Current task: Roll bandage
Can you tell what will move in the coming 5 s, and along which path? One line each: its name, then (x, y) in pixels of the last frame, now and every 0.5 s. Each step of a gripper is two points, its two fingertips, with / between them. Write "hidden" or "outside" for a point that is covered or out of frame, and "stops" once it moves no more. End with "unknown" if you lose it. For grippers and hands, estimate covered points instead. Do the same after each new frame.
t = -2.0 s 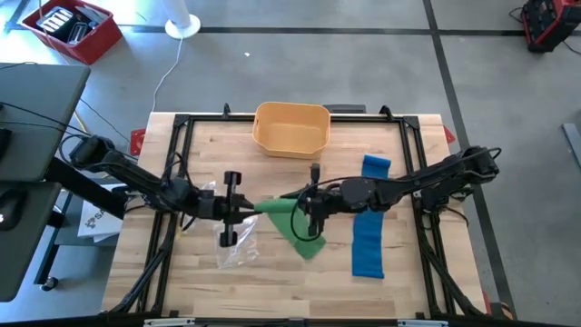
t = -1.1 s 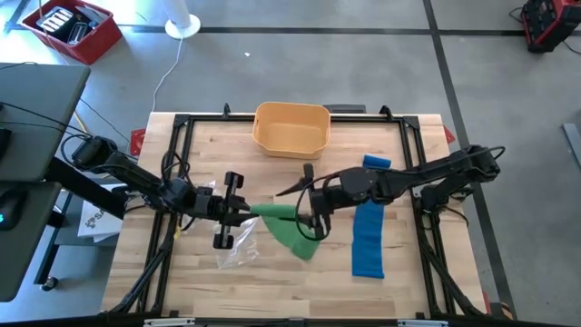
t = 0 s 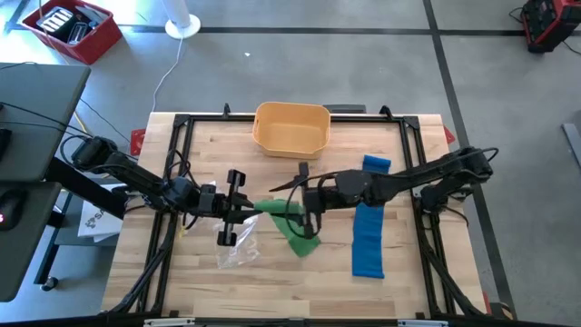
green bandage: (290, 223) (290, 223) (282, 218) (279, 214) (280, 208) (276, 206) (278, 204) (285, 196) (295, 199) (304, 203) (310, 183)
robot's left gripper: (263, 210)/(262, 211) (260, 213)/(260, 213) (255, 206)/(255, 207) (254, 199)/(254, 199) (258, 191)/(258, 191) (260, 191)/(260, 191) (261, 195)/(261, 195) (261, 193)/(261, 193) (259, 180)/(259, 180) (265, 179)/(265, 179) (280, 203)/(280, 203)
robot's right gripper: (270, 213)/(269, 192) (262, 200)/(262, 199) (257, 213)/(257, 213) (259, 219)/(259, 219) (264, 221)/(264, 221) (271, 229)/(269, 223) (269, 215)/(266, 205) (287, 202)/(287, 202) (286, 236)/(286, 236) (296, 242)/(296, 242) (308, 146)/(308, 146)

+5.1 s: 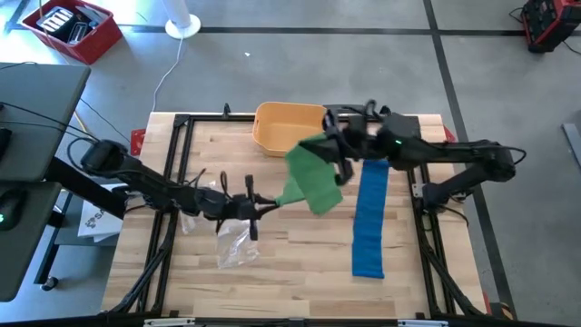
green bandage: (310, 175) (294, 179) (282, 205) (282, 213) (283, 205) (278, 189) (283, 215) (299, 218) (302, 161) (286, 175) (287, 196)
robot's left gripper: (283, 206)/(283, 206) (280, 221)/(280, 221) (271, 248)/(271, 248) (270, 244)/(270, 244) (268, 241)/(268, 242) (270, 242)/(270, 242) (266, 237)/(266, 237) (262, 215)/(262, 215) (267, 226)/(267, 226) (268, 230)/(268, 230) (261, 212)/(261, 212)
robot's right gripper: (299, 140)/(299, 140) (276, 139)/(276, 138) (265, 181)/(267, 172) (289, 208)/(282, 202) (276, 151)/(268, 144) (266, 135)/(268, 130) (289, 211)/(282, 205) (336, 236)/(317, 228) (299, 93)/(299, 91) (280, 127)/(282, 125) (311, 225)/(298, 216)

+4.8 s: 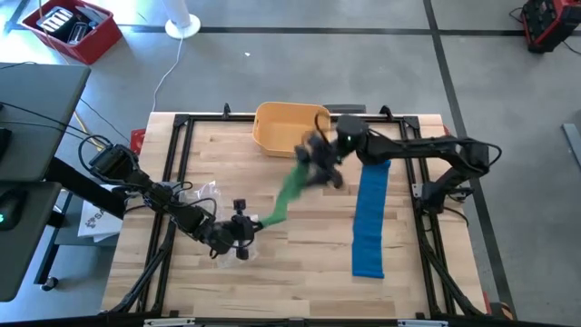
green bandage: (290, 193) (283, 201) (274, 185) (279, 199) (278, 200) (270, 192) (261, 184) (264, 189) (263, 187) (274, 190) (302, 191)
robot's left gripper: (265, 226)/(265, 226) (252, 188)/(252, 188) (253, 187)/(253, 187) (269, 205)/(269, 205) (261, 190)/(261, 190) (246, 180)/(246, 180) (246, 176)/(246, 176) (247, 178)/(247, 178) (248, 172)/(248, 172) (244, 141)/(244, 142) (254, 156)/(254, 156)
robot's right gripper: (297, 191)/(288, 183) (313, 240)/(305, 229) (301, 218)/(298, 207) (296, 211)/(292, 199) (296, 220)/(289, 207) (289, 215)/(281, 204) (295, 217)/(288, 207) (281, 211)/(275, 199) (279, 230)/(272, 222) (300, 257)/(299, 257) (335, 244)/(335, 244)

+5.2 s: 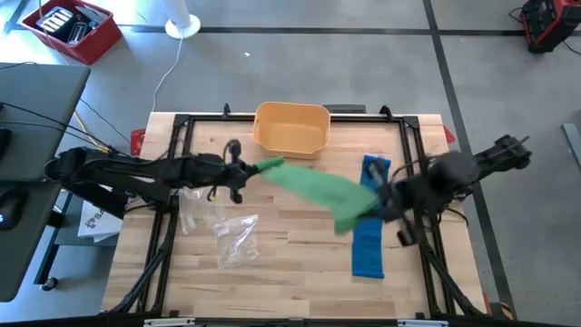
green bandage: (318, 191) (320, 166) (286, 198) (275, 201) (268, 227) (273, 224) (278, 213) (277, 204) (277, 197) (279, 203) (289, 206)
clear plastic wrapper: (237, 241) (237, 241) (237, 241) (237, 241) (238, 245) (241, 250) stops
robot's left gripper: (262, 169)/(262, 169) (278, 222)/(278, 222) (260, 253)/(260, 253) (252, 240)/(252, 241) (255, 239)/(255, 239) (253, 234)/(253, 234) (267, 197)/(267, 197) (264, 193)/(264, 194) (262, 194)/(262, 194) (262, 191)/(262, 191) (267, 171)/(267, 171)
robot's right gripper: (356, 213)/(356, 213) (346, 111)/(346, 111) (297, 130)/(297, 130) (287, 159)/(288, 152) (295, 186)/(292, 177) (308, 229)/(302, 218) (308, 236)/(304, 225) (302, 208)/(302, 197) (302, 206)/(301, 195) (292, 224)/(289, 216) (312, 246)/(312, 245)

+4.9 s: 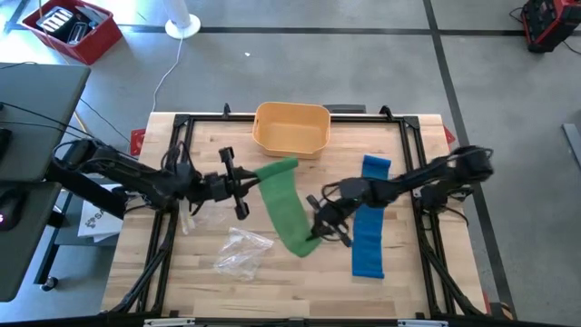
green bandage: (286, 204) (288, 202) (289, 185) (316, 177) (335, 183) (336, 197) (333, 209) (325, 208) (319, 202) (332, 185) (356, 150)
robot's left gripper: (268, 175)/(268, 175) (264, 174)/(264, 174) (252, 192)/(252, 192) (274, 231)/(274, 231) (277, 211)/(277, 211) (272, 171)/(272, 171) (271, 141)/(271, 141) (256, 108)/(256, 108) (242, 94)/(242, 94) (265, 128)/(265, 128) (268, 182)/(268, 182)
robot's right gripper: (306, 241)/(306, 241) (320, 250)/(320, 250) (312, 179)/(312, 179) (365, 114)/(365, 114) (378, 148)/(378, 148) (391, 229)/(391, 229) (399, 285)/(399, 285) outside outside (404, 247)/(404, 247) (426, 107)/(426, 107)

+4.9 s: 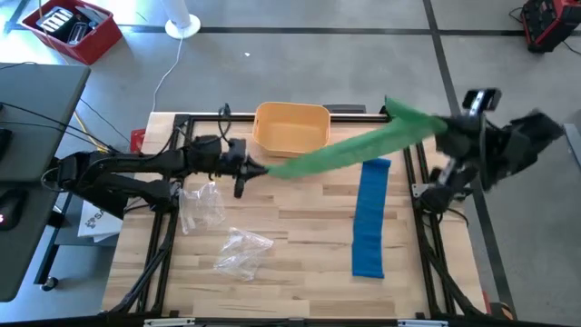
green bandage: (363, 145) (335, 167) (317, 189) (279, 209) (276, 189) (298, 186) (318, 188) (322, 179) (304, 192) (302, 183) (327, 207)
robot's left gripper: (269, 171)/(269, 171) (264, 214)/(264, 214) (262, 243)/(262, 243) (228, 243)/(228, 243) (233, 178)/(233, 179) (270, 139)/(270, 139) (273, 182)/(273, 182) (275, 180)/(275, 180) (275, 142)/(275, 142) (267, 122)/(267, 122) (273, 174)/(273, 174)
robot's right gripper: (432, 117)/(432, 117) (396, 94)/(396, 94) (378, 107)/(378, 107) (334, 155)/(334, 155) (314, 207)/(314, 207) (327, 244)/(327, 244) (336, 212)/(336, 212) (340, 198)/(340, 198) (335, 252)/(335, 252) (339, 270)/(339, 270) (364, 239)/(364, 239)

